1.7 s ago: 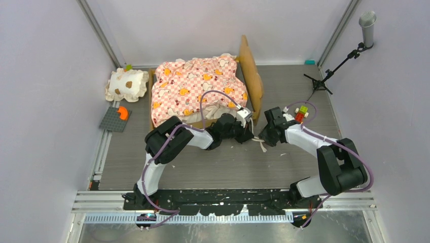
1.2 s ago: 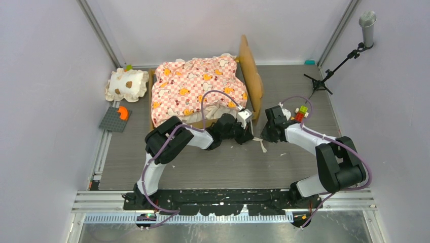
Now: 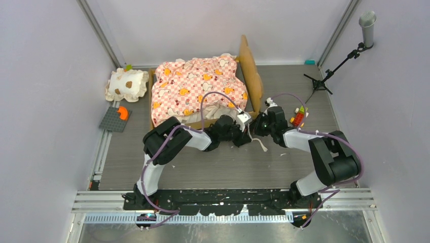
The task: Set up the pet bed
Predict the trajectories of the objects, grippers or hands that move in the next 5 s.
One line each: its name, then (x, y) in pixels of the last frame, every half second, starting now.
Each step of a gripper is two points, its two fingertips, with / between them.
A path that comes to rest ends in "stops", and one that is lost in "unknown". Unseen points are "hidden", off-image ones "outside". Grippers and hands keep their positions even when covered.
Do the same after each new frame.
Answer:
robot's left gripper: (251, 140)/(252, 140) (250, 139)/(251, 141) (248, 139)/(251, 143) (241, 138)/(246, 142) (231, 128)/(235, 129) (234, 128)/(237, 129) (237, 130)/(240, 131) (237, 130)/(239, 131) (234, 131)/(237, 132) (234, 132)/(238, 132) (236, 129)/(240, 129)
robot's right gripper: (248, 128)/(248, 128) (244, 130)/(244, 130) (242, 132)/(242, 132) (241, 132)/(241, 132) (241, 130)/(241, 130) (239, 128)/(239, 128) stops

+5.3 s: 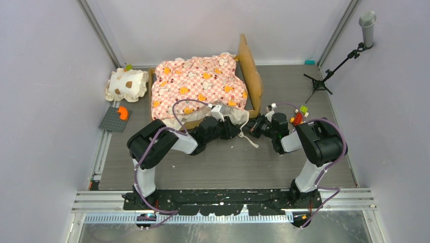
robot's left gripper: (236, 129)/(240, 129) (230, 133)/(234, 133) (225, 126)/(239, 126) (213, 124)/(229, 128) (201, 126)/(213, 128) (219, 136)/(227, 137) (223, 130)/(230, 130) (233, 128)/(237, 128) stops

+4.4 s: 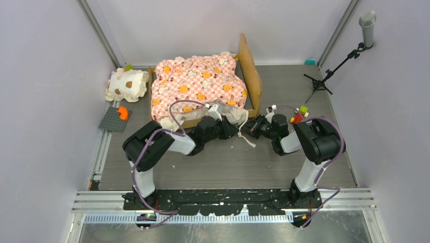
robot's right gripper: (238, 126)/(238, 126) (238, 126)/(238, 126) (238, 126)/(238, 126) (238, 126)/(238, 126) (238, 126)/(238, 126) (238, 126)/(238, 126) (238, 126)/(238, 126) (238, 125)/(238, 125) (238, 124)/(239, 125) (248, 126)/(250, 128) (249, 142)/(253, 143)

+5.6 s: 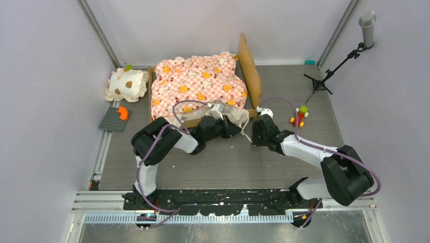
robot's left gripper: (240, 128)/(241, 128) (240, 128)/(241, 128) (238, 128)/(239, 128) (235, 124)/(235, 124) (235, 102)/(235, 102) (238, 90)/(239, 91) (244, 94)/(245, 94) (260, 119)/(263, 121) (241, 115)/(254, 123) (198, 122)/(216, 129) (167, 125)/(187, 124)
robot's right gripper: (253, 139)/(257, 139) (248, 139)/(252, 138) (251, 140)/(251, 140) (257, 141)/(257, 141) (263, 137)/(263, 137) (267, 135)/(267, 135) (267, 134)/(269, 135) (277, 126)/(282, 129) (280, 123)/(290, 127) (272, 113)/(282, 117) (236, 115)/(246, 117)

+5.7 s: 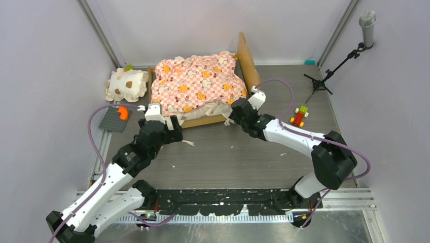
robot's left gripper: (160, 129)/(181, 127) (159, 130)/(180, 127) (157, 125)/(178, 121) (162, 123)/(183, 120) (170, 121)/(185, 119) (177, 122)/(183, 122) (172, 122)/(172, 122) (164, 118)/(165, 118) stops
robot's right gripper: (233, 112)/(242, 116) (252, 121)/(259, 123) (235, 108)/(246, 108) (232, 110)/(243, 110) (233, 110)/(241, 110) (236, 109)/(239, 109) (241, 108)/(241, 108) (242, 106)/(242, 106) (246, 103)/(249, 103) (239, 106)/(247, 105) (218, 109)/(229, 109)

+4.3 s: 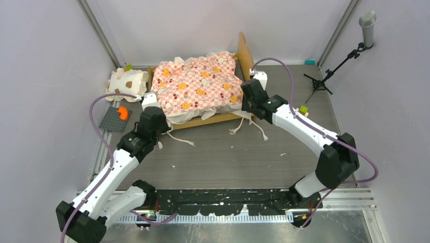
robot's left gripper: (164, 120)/(164, 120) (164, 120)/(164, 120) (164, 120)/(164, 120) (164, 120)/(164, 120) (164, 121)/(164, 121) (163, 122)/(164, 122) (154, 134)/(165, 131) (148, 130)/(165, 124) (146, 116)/(165, 108) (156, 122)/(173, 117) (155, 117)/(172, 111)
robot's right gripper: (246, 105)/(254, 105) (227, 107)/(237, 106) (210, 116)/(220, 115) (209, 112)/(212, 112) (215, 111)/(215, 111) (217, 112)/(217, 112) (227, 115)/(233, 114) (238, 107)/(249, 106) (232, 104)/(242, 105) (242, 106)/(242, 106) (248, 105)/(254, 105)

